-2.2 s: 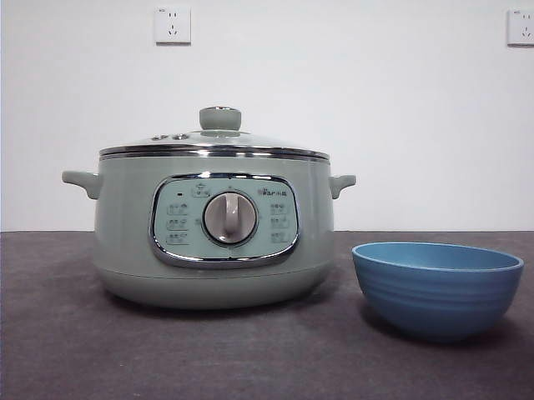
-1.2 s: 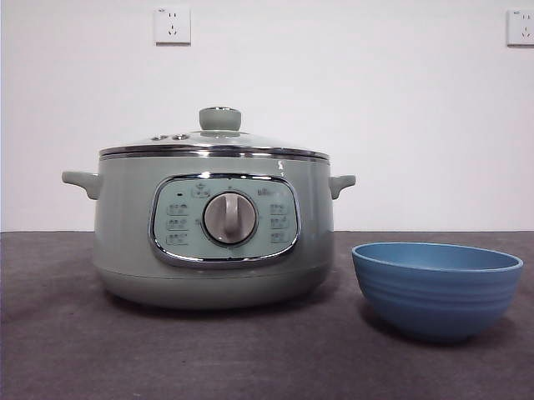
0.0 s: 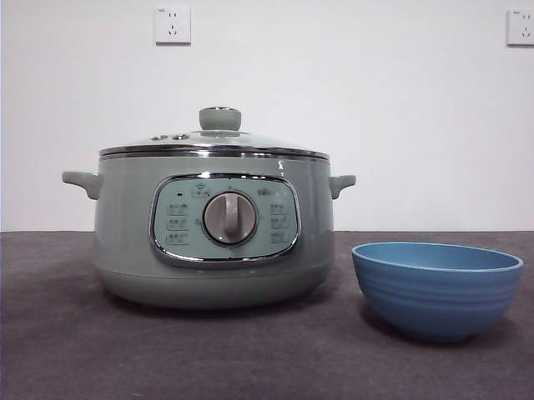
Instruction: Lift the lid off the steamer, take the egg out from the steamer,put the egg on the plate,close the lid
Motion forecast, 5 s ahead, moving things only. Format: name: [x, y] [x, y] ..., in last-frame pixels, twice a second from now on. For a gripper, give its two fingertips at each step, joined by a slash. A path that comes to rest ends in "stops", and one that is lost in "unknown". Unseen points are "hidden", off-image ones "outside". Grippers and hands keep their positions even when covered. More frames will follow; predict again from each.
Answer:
glass lid with green knob: [214, 140] [214, 140] [214, 140] [214, 140] [214, 140] [214, 140] [214, 140] [214, 140] [213, 134] [196, 86] [100, 0]
left gripper: outside outside outside [187, 80]/[242, 56] [195, 107]/[249, 90] [202, 130]/[256, 124] [207, 132]/[253, 130] [214, 131]/[247, 130] [209, 123]/[244, 121] [193, 67]/[230, 63] outside

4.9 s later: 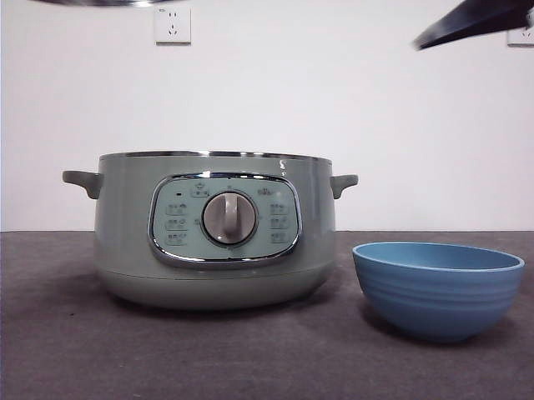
brown egg: hidden hidden hidden hidden hidden [349, 36] [426, 130] [428, 240] [422, 272] hidden hidden
right gripper: [367, 0]/[416, 47] [208, 74]/[281, 116] [180, 190]/[268, 205] [183, 225]/[250, 236] [229, 145]/[269, 155] [327, 39]/[363, 44] [398, 140]/[443, 133] [399, 246]/[441, 242] [394, 284]/[432, 282] [390, 287]/[430, 287] [395, 183]/[446, 195]

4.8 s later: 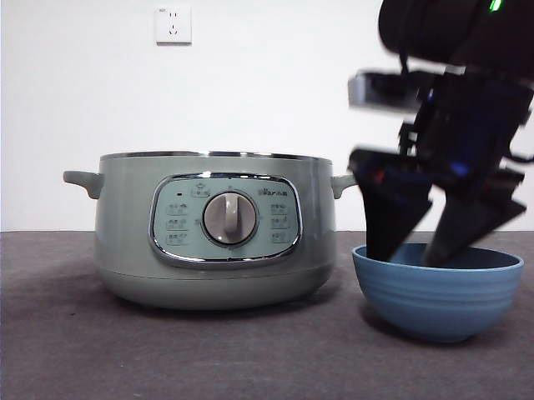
glass lid with green knob: hidden [92, 0] [181, 55] [204, 105] [214, 133] [217, 138] stops
left gripper: outside outside [179, 30]/[220, 24] [200, 87]/[237, 83] [213, 121]/[246, 119] [215, 128]/[249, 127] [214, 129]/[250, 128] [206, 131]/[255, 129] [194, 93]/[248, 81] outside outside
right gripper: [375, 266]/[424, 268] [429, 39]/[484, 67] outside outside outside outside outside outside outside outside outside

